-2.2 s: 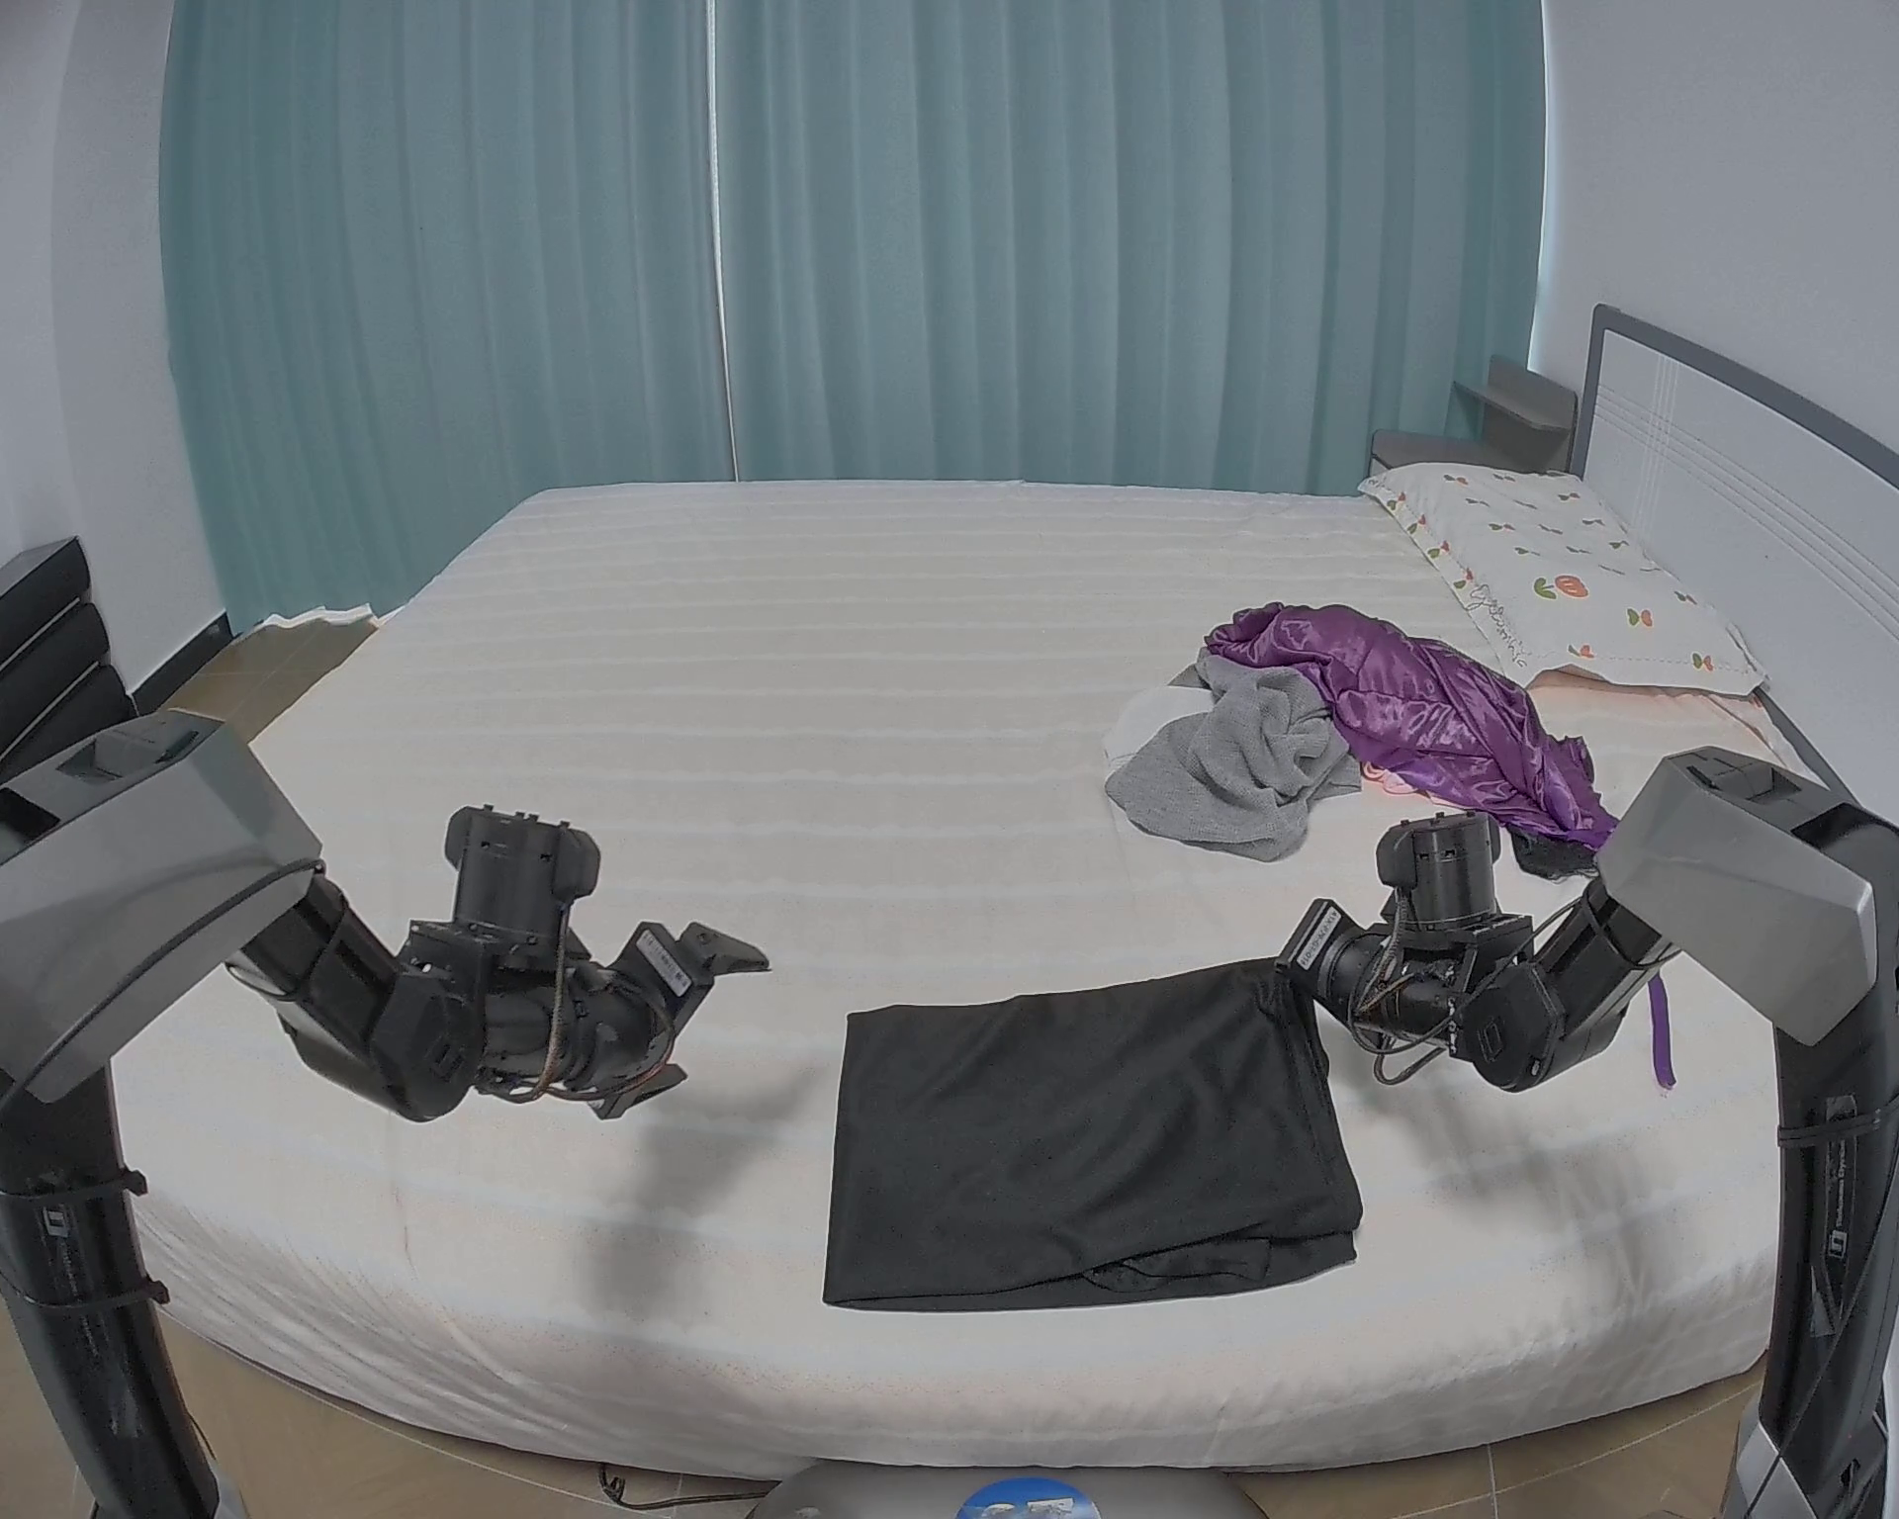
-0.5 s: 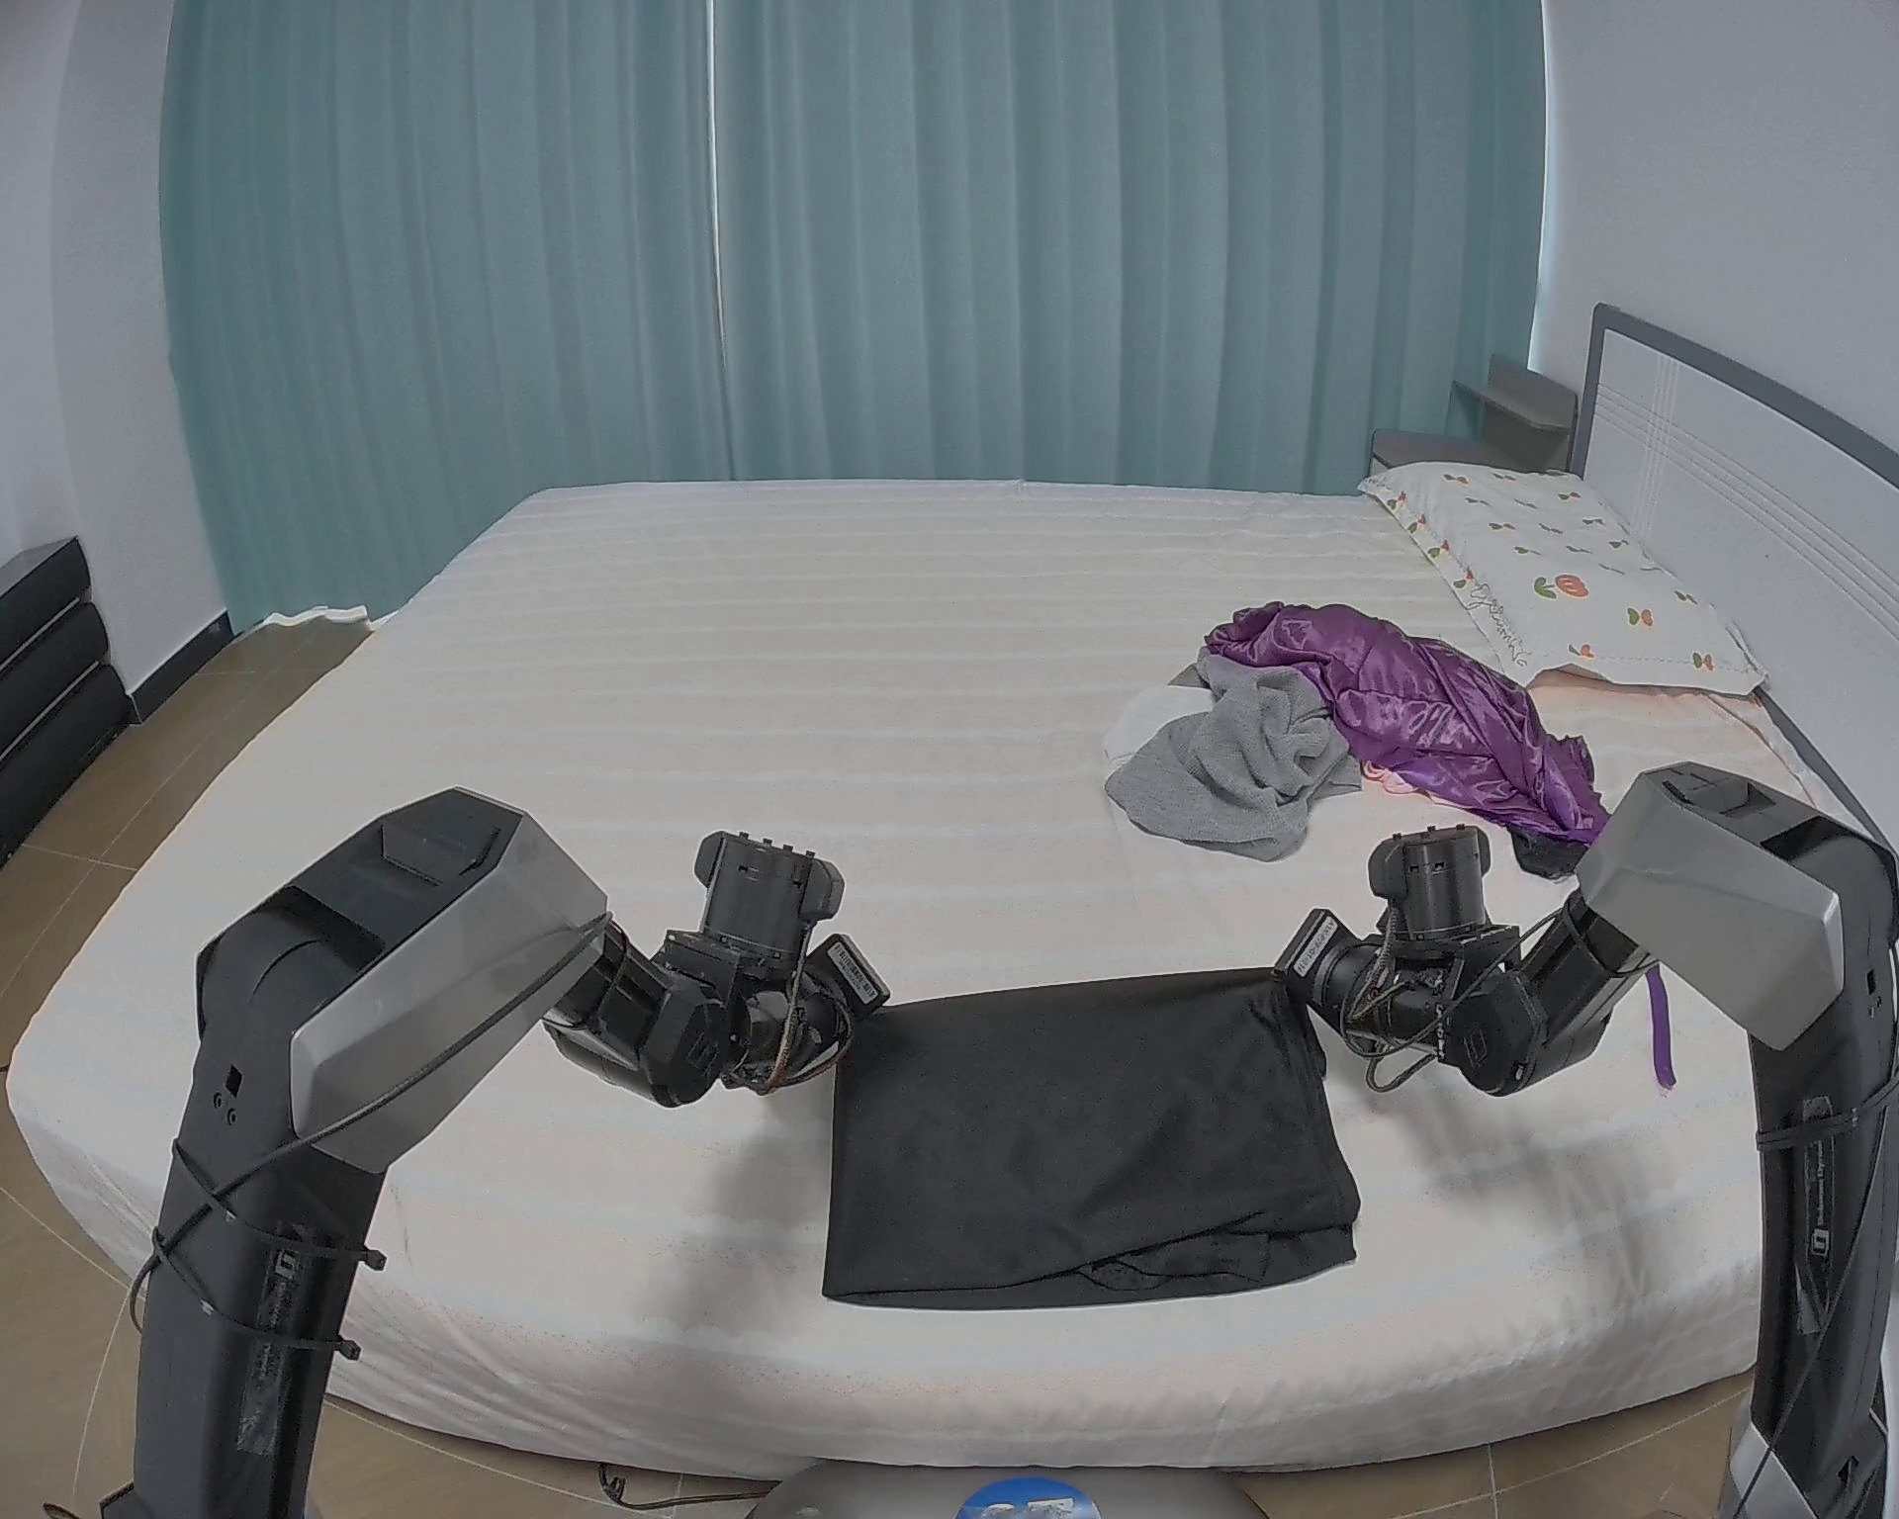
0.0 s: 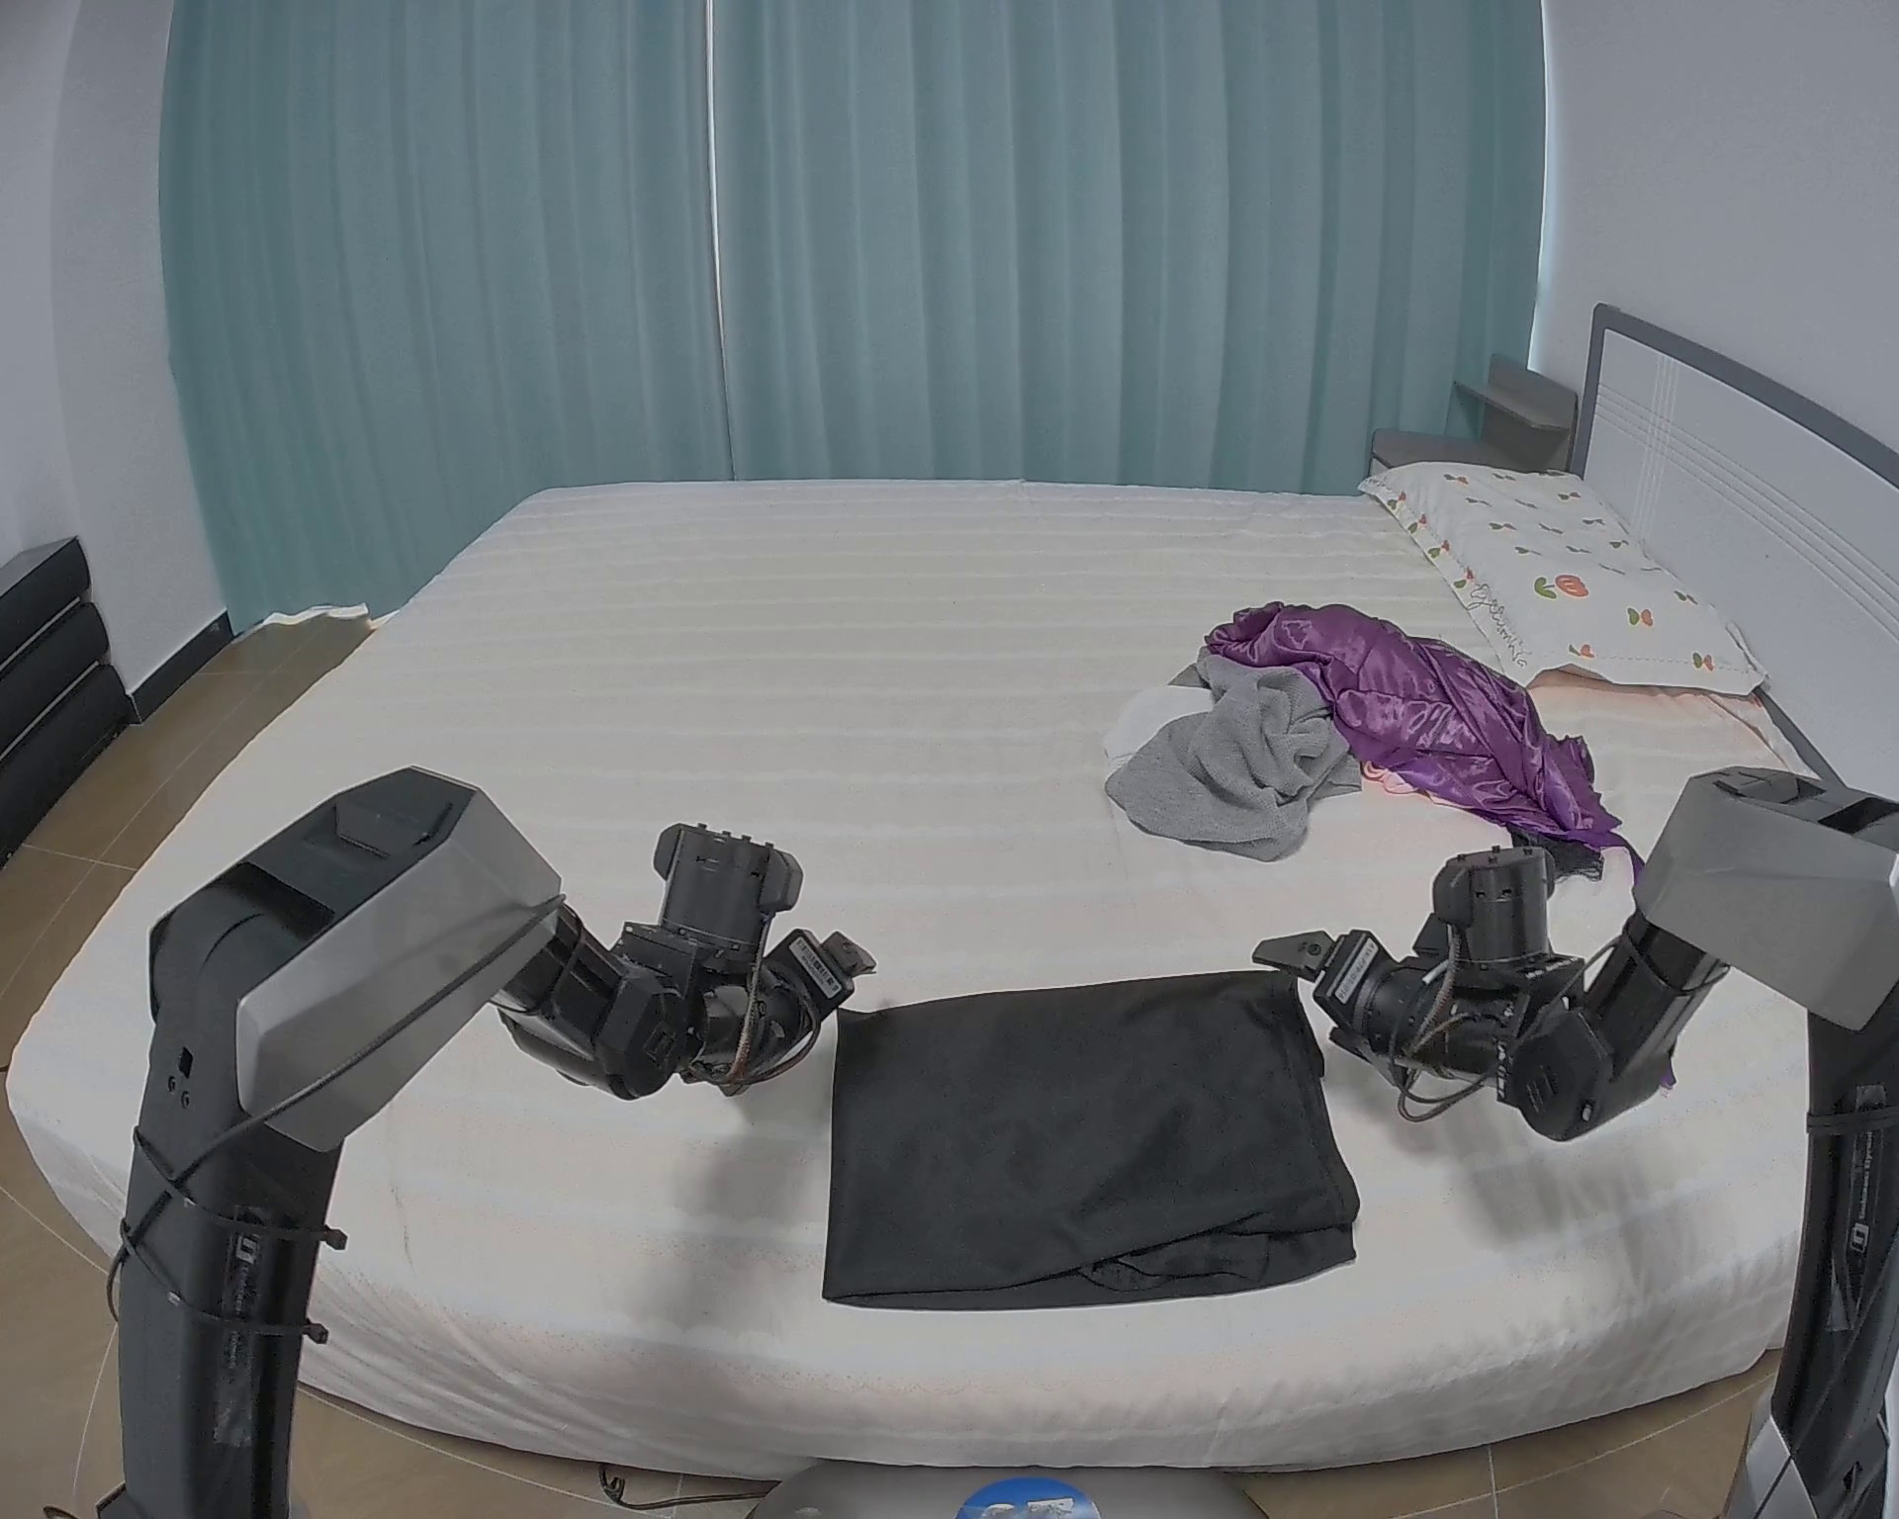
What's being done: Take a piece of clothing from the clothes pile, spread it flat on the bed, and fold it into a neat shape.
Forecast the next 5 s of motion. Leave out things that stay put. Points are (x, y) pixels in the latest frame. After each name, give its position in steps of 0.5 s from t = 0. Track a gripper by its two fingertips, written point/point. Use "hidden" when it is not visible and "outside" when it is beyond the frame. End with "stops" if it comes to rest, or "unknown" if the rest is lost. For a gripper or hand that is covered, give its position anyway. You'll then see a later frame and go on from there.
robot's left gripper: (767, 1046)/(860, 962) (691, 1124)/(764, 1006) (669, 1117)/(726, 988) stops
robot's right gripper: (1261, 955)/(1334, 1033) (1311, 1067)/(1374, 1136) (1326, 1095)/(1388, 1163) (1317, 1094)/(1378, 1158) (1307, 1107)/(1369, 1167) (1288, 1147)/(1357, 1193) (1326, 1197)/(1332, 1200) (1355, 1194)/(1358, 1196) (1355, 1196)/(1377, 1207) (1297, 1046)/(1365, 1094) (1258, 961)/(1310, 1003)

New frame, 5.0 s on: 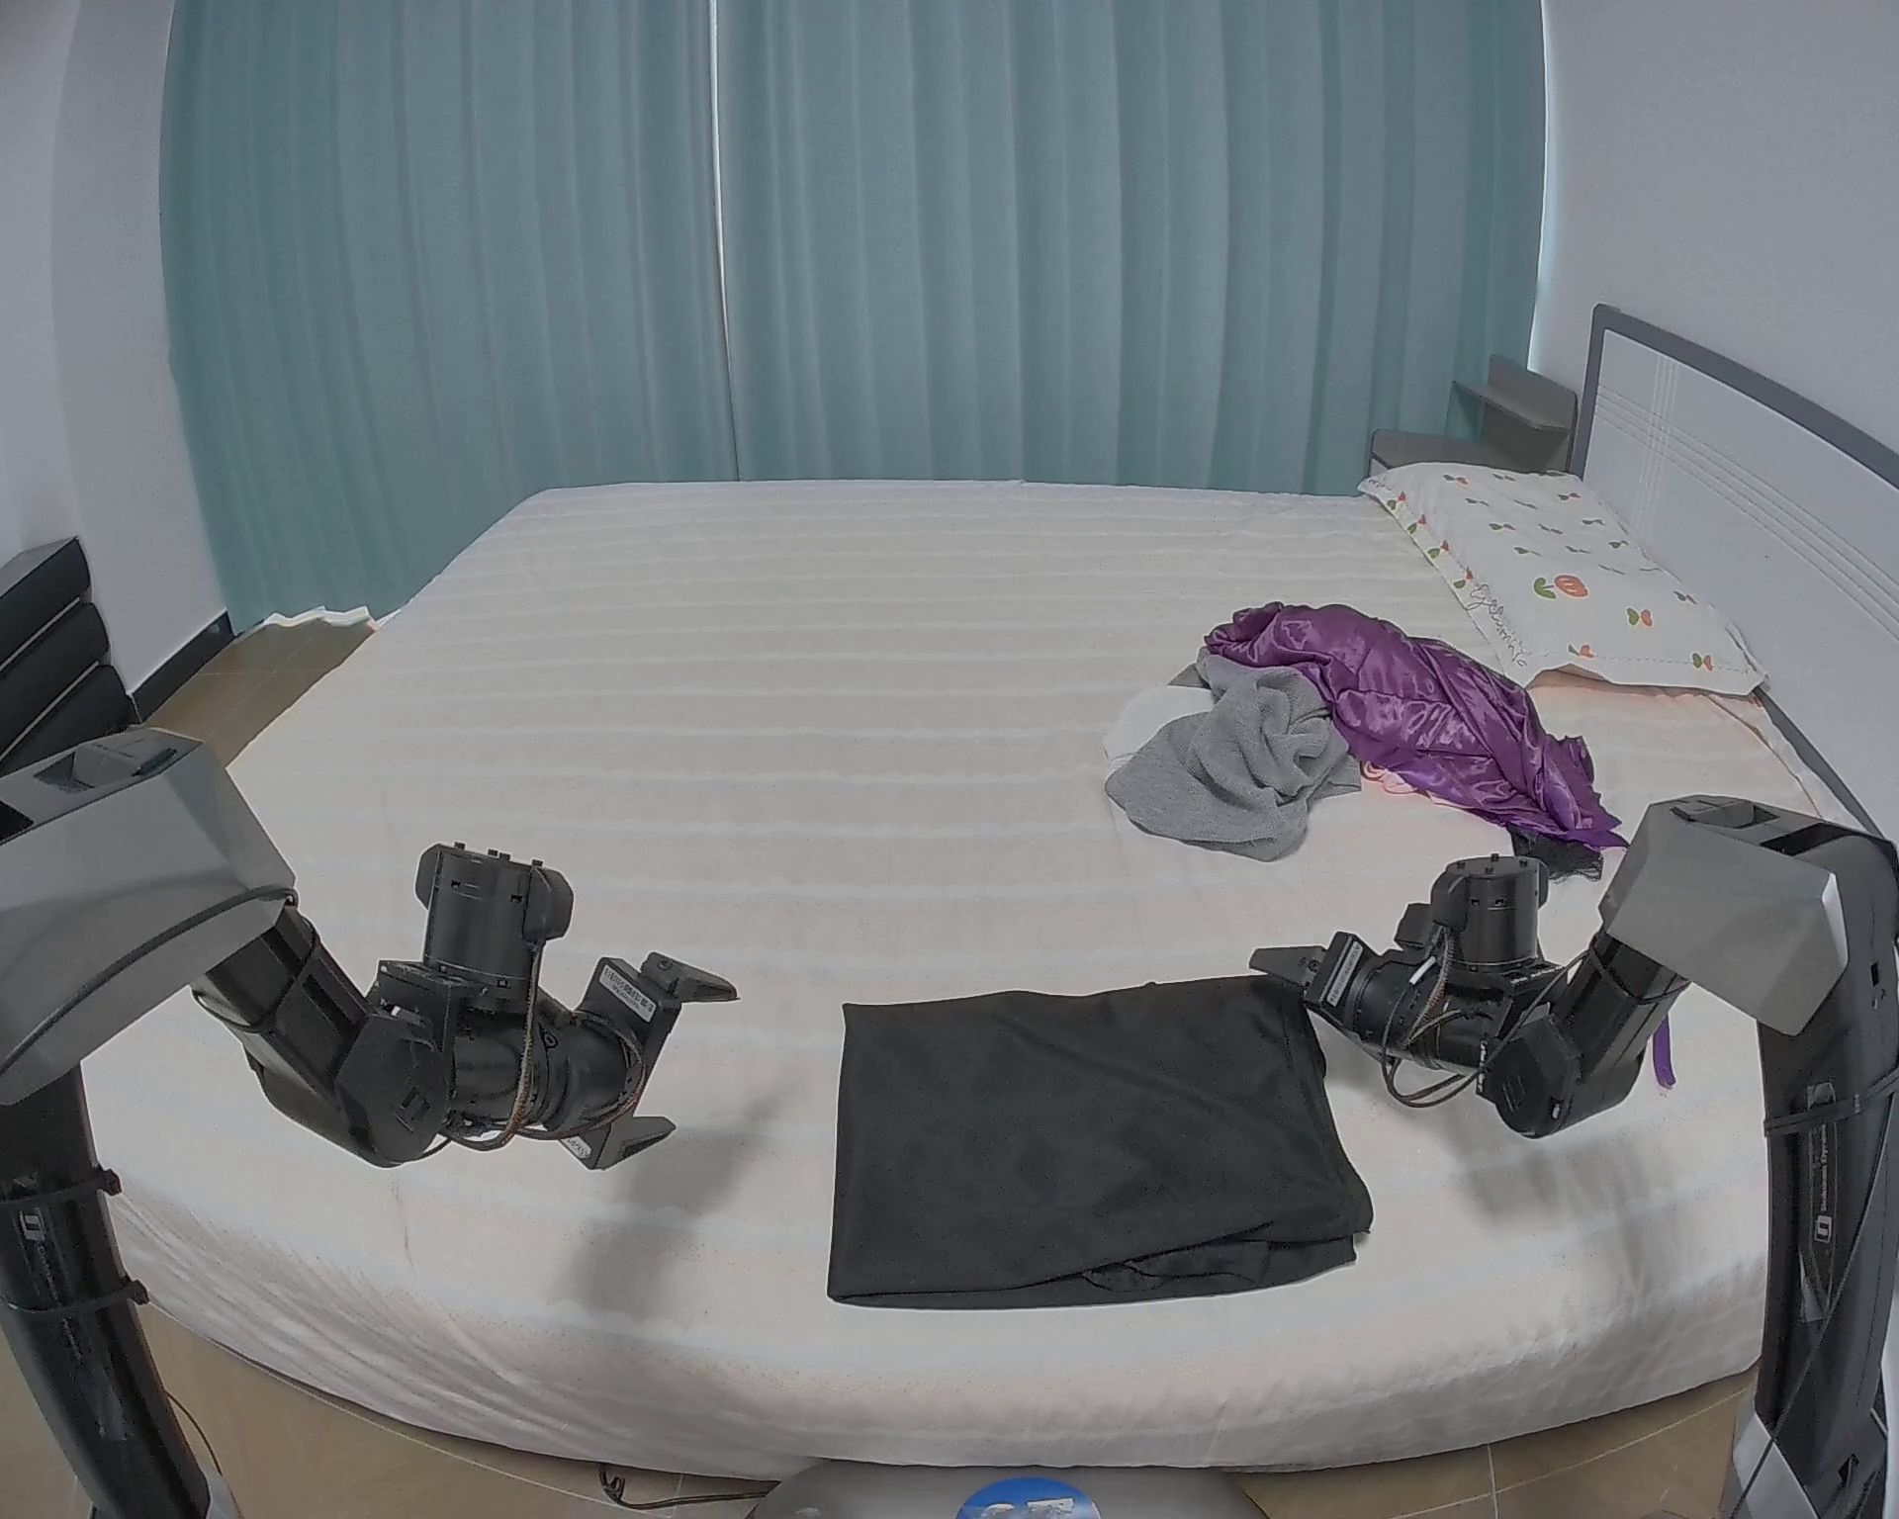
robot's right gripper: (1258, 961)/(1310, 1003) (1291, 967)/(1295, 970) (1276, 949)/(1327, 992) (1310, 1019)/(1379, 1090) (1320, 1117)/(1385, 1181) (1299, 1147)/(1368, 1204) (1322, 1175)/(1348, 1194) (1351, 1174)/(1355, 1177) (1357, 1175)/(1362, 1179) (1319, 1155)/(1387, 1208) (1362, 1200)/(1366, 1203)

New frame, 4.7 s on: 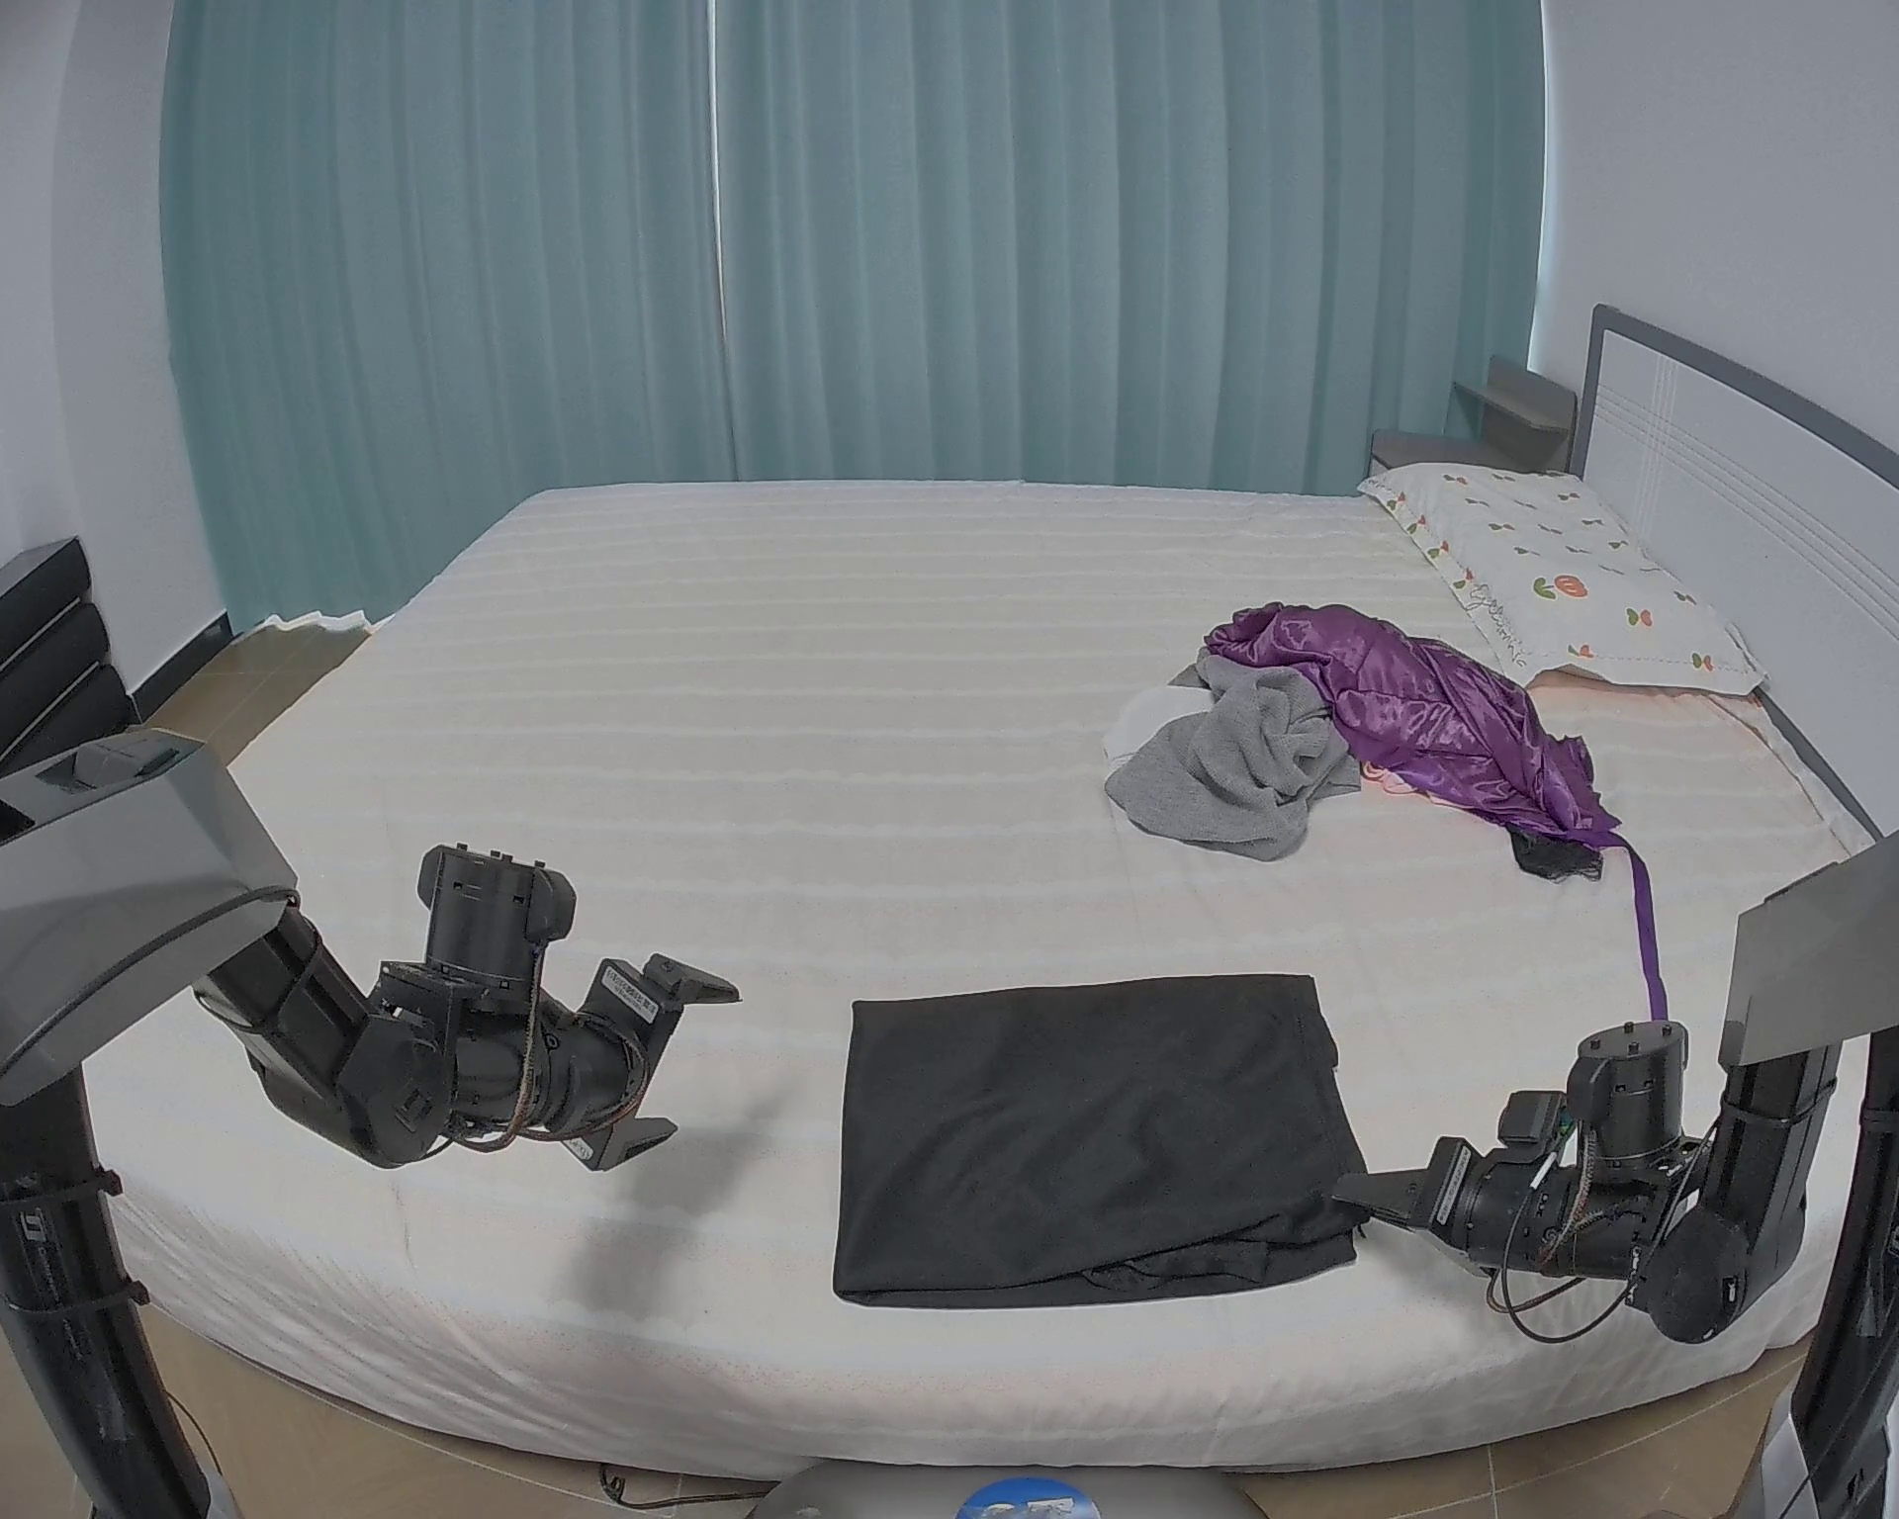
black folded garment: (1098, 1145) (1098, 1145) (1104, 1148) (1104, 1148) (1104, 1148) (1104, 1148) (1107, 1145) (1107, 1145) (1107, 1145) (1043, 1148) (1008, 1162)
robot's left gripper: (672, 1120)/(731, 992) (672, 1120)/(731, 992) (671, 1120)/(730, 992) (671, 1120)/(730, 992) (671, 1120)/(730, 992) (671, 1120)/(730, 992) (671, 1120)/(730, 992) (671, 1120)/(730, 992) (670, 1119)/(727, 990) (702, 1125)/(766, 996) (702, 1093)/(802, 1013)
robot's right gripper: (1340, 1186)/(1367, 1205) (1368, 1187)/(1372, 1190) (1398, 1194)/(1402, 1197) (1364, 1196)/(1414, 1224) (1310, 1010)/(1379, 1070) (1284, 973)/(1311, 997) (1306, 972)/(1309, 976) (1287, 914)/(1349, 976) (1358, 991)/(1418, 1071) (1431, 1020)/(1468, 1123) (1395, 1077)/(1439, 1175)

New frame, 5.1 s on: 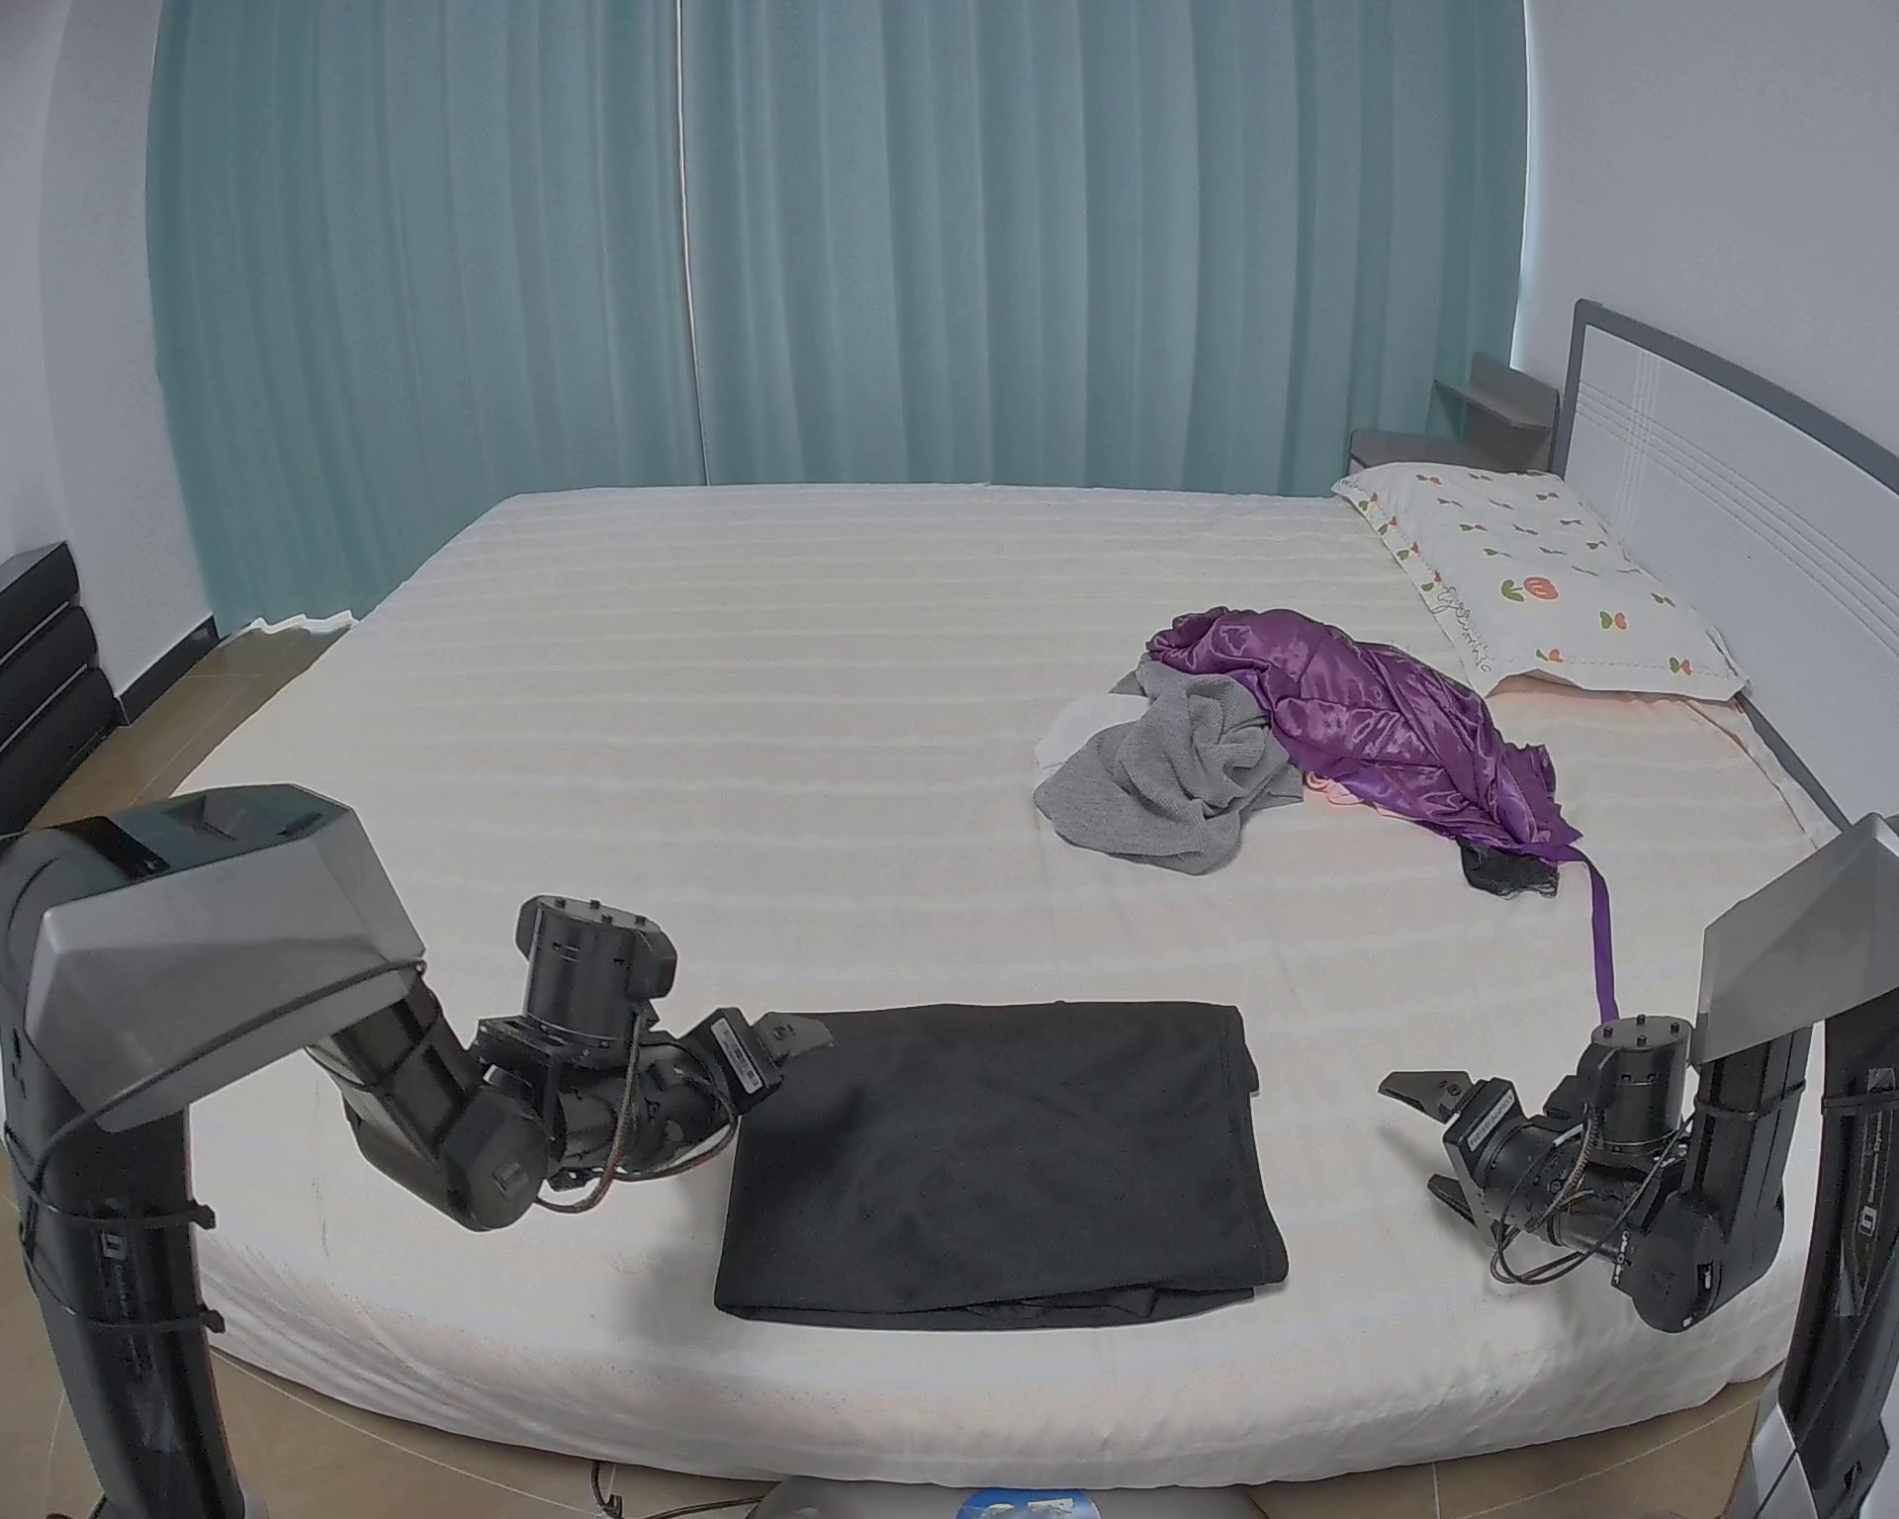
black folded garment: (1003, 1166) (1003, 1166) (1003, 1166) (1002, 1166) (1001, 1165) (993, 1163) (967, 1163) (955, 1160) (958, 1157) (967, 1175) (967, 1175)
robot's left gripper: (714, 1105)/(817, 1031) (732, 1127)/(837, 1061) (781, 1103)/(788, 1099) (781, 1100)/(788, 1096) (771, 1103)/(778, 1099) (747, 1093)/(754, 1088) (717, 1078)/(723, 1073) (707, 1070)/(714, 1065) (710, 1070)/(717, 1065) (719, 1089)/(733, 1077) (666, 1122)/(752, 1029)
robot's right gripper: (1389, 1086)/(1435, 1182) (1383, 1097)/(1429, 1192) (1382, 1105)/(1429, 1199) (1380, 1106)/(1428, 1200) (1374, 1113)/(1424, 1205) (1374, 1113)/(1423, 1205) (1378, 1105)/(1426, 1199) (1379, 1098)/(1426, 1193) (1370, 1097)/(1418, 1191) (1357, 1090)/(1399, 1192) (1355, 1092)/(1396, 1194)

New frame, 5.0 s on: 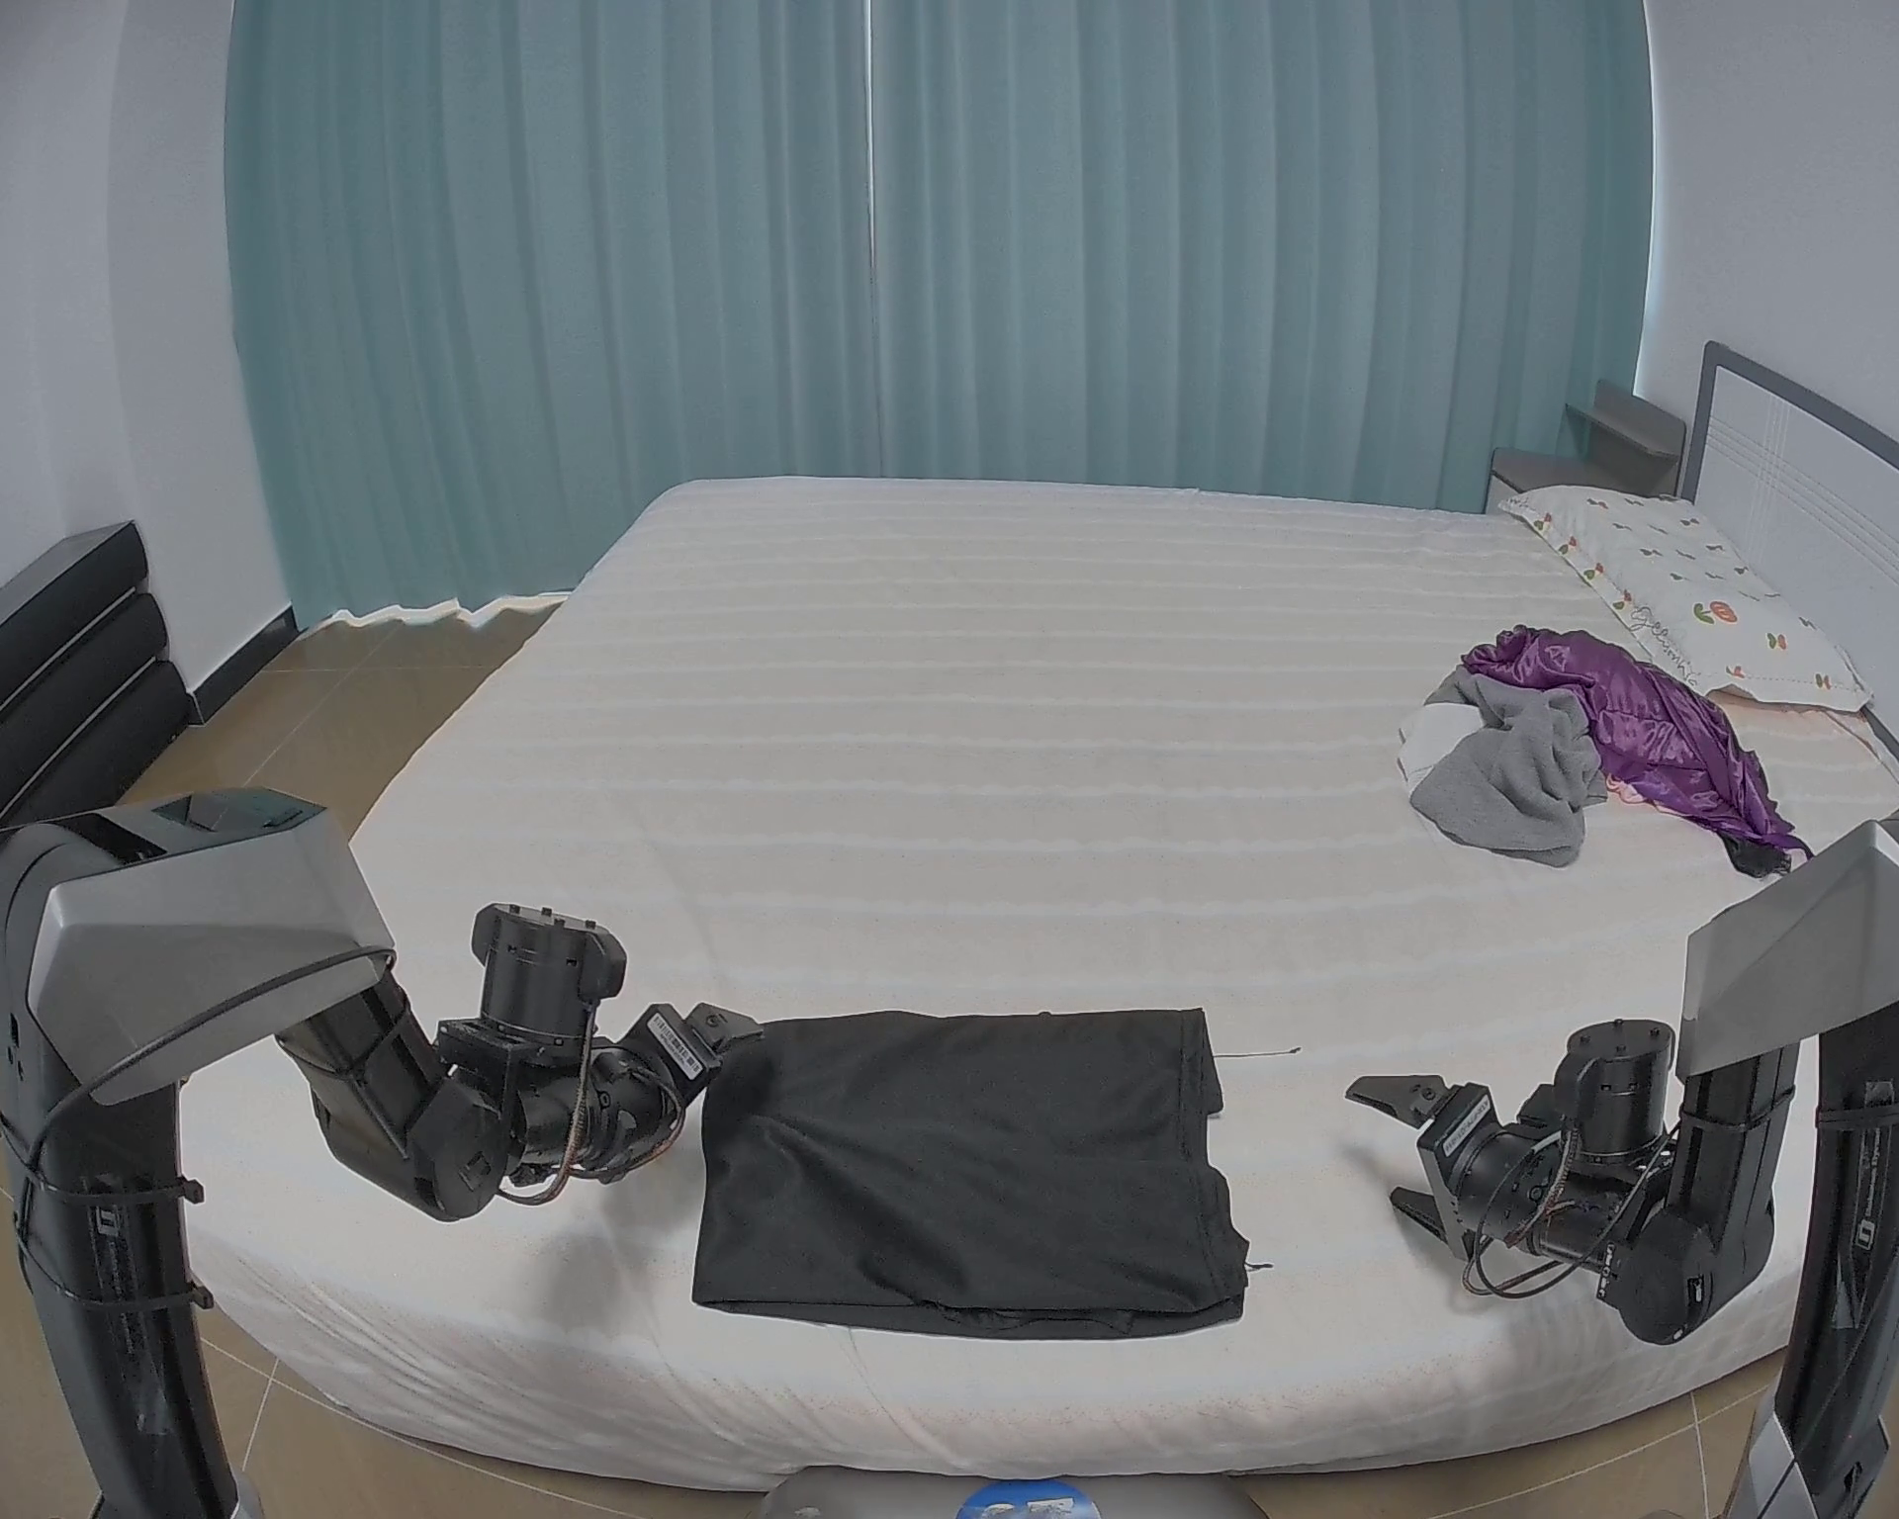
robot's left gripper: (666, 1122)/(752, 1029) (640, 1087)/(721, 987) (543, 927)/(619, 808) (313, 788)/(401, 671) (71, 815)/(156, 736) outside outside outside/(42, 1191) (59, 1235)/(196, 1312) (86, 1249)/(218, 1333) (132, 1270)/(268, 1384)
robot's right gripper: (1355, 1092)/(1396, 1194) (1428, 1023)/(1457, 1132) (1585, 850)/(1616, 949) (1710, 859)/(1745, 914) (1729, 1194)/(1793, 1147) (1837, 1271)/outside (1830, 1242)/outside (1788, 1274)/(1897, 1184) (1782, 1277)/(1886, 1207) stops

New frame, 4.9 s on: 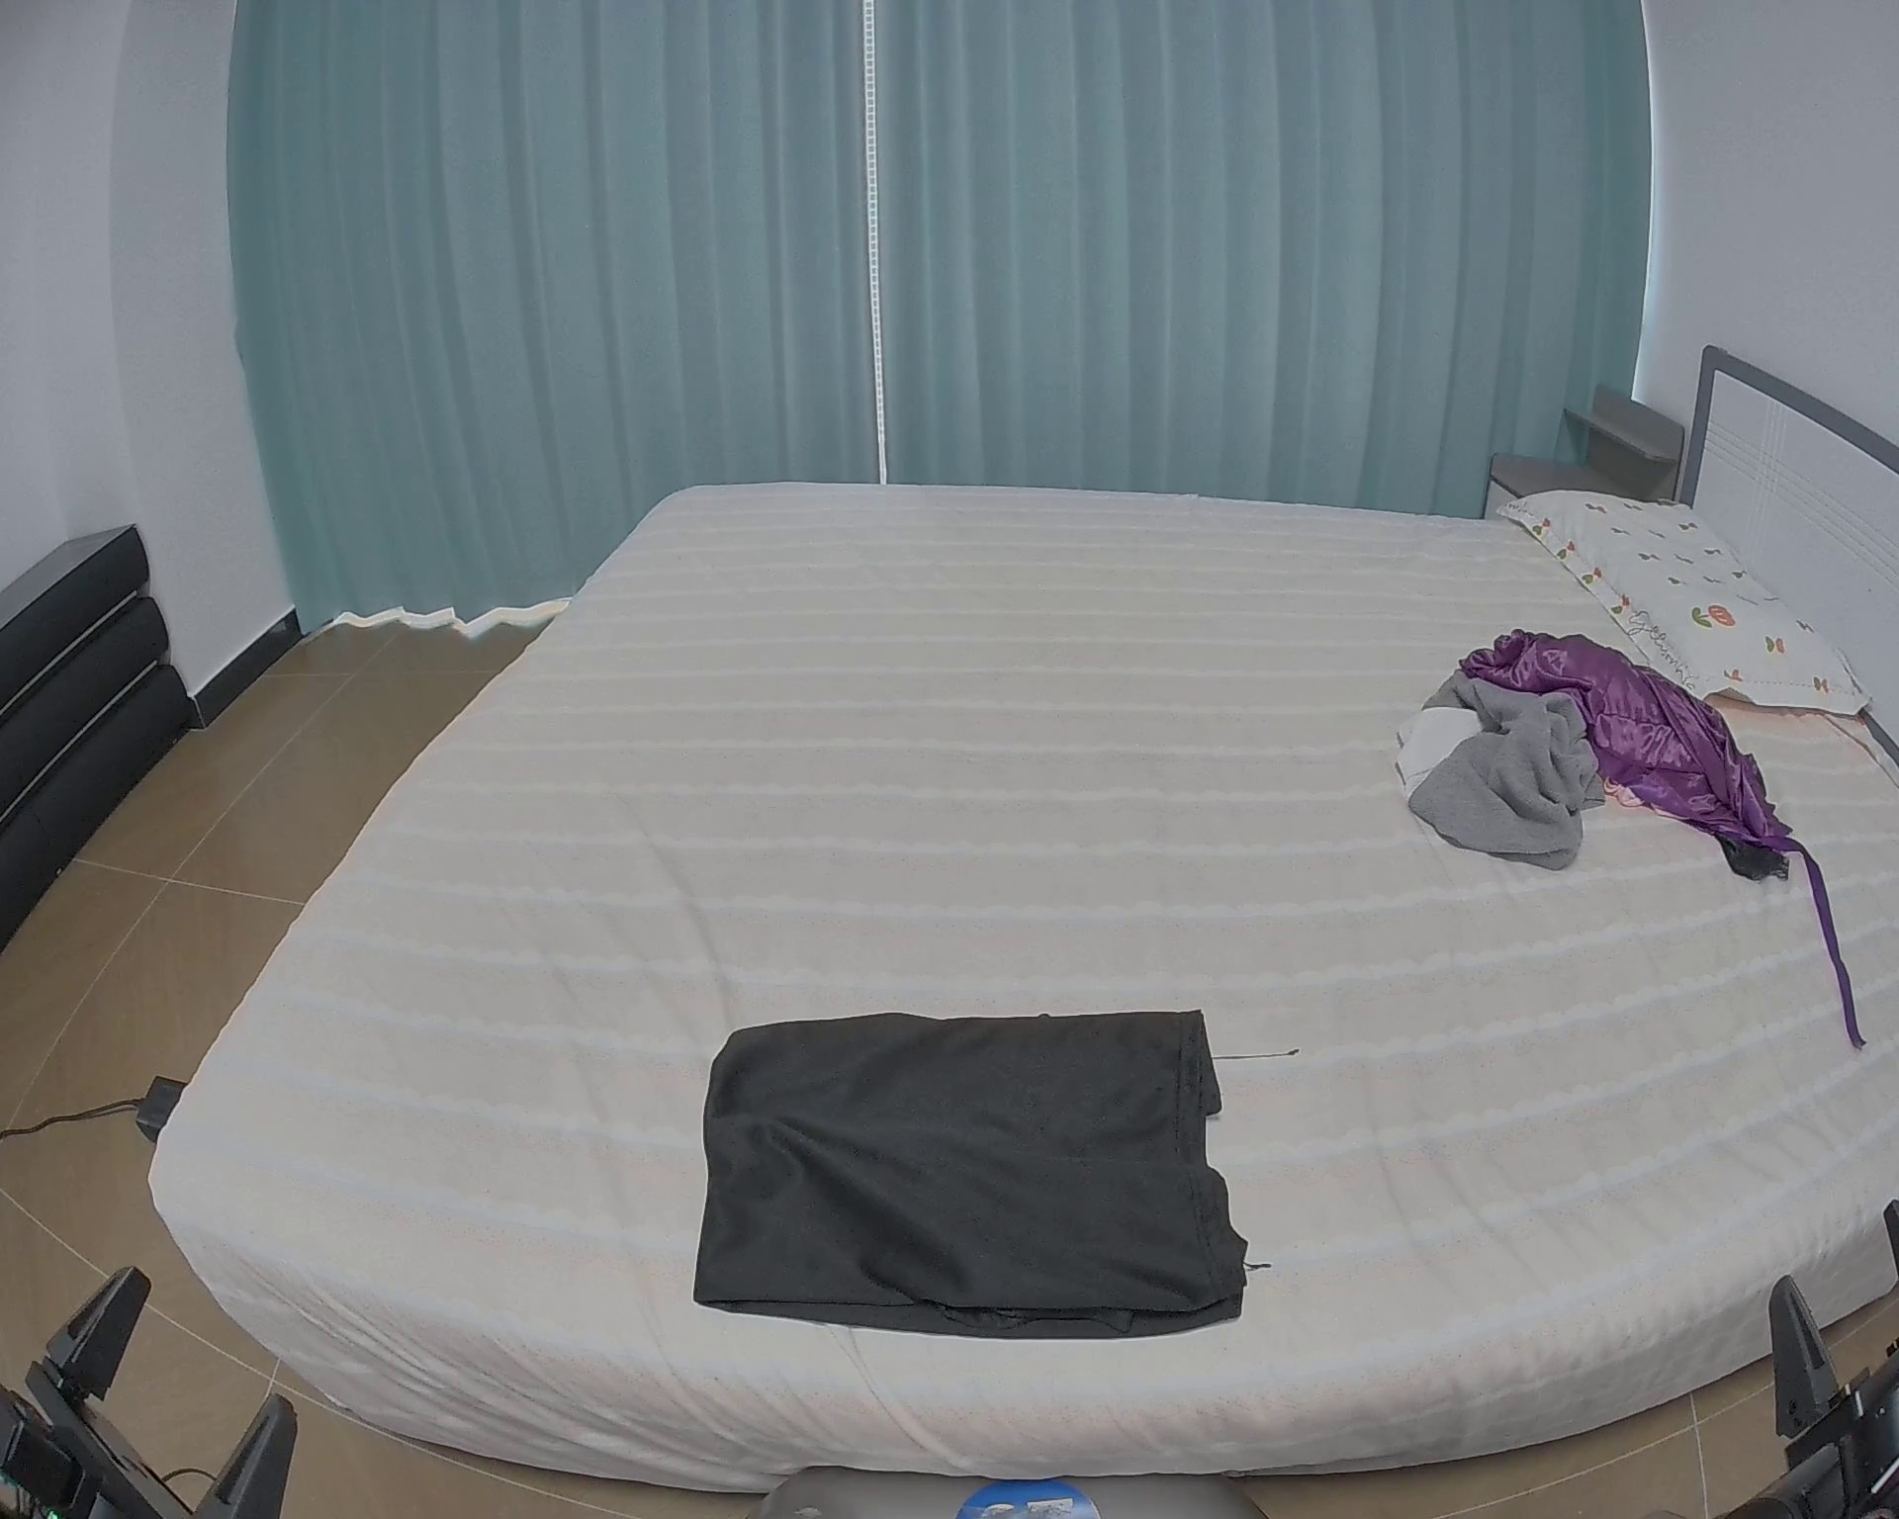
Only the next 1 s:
robot's left gripper: (138, 1273)/(275, 1394) (103, 1266)/(226, 1339) (98, 1258)/(236, 1347)

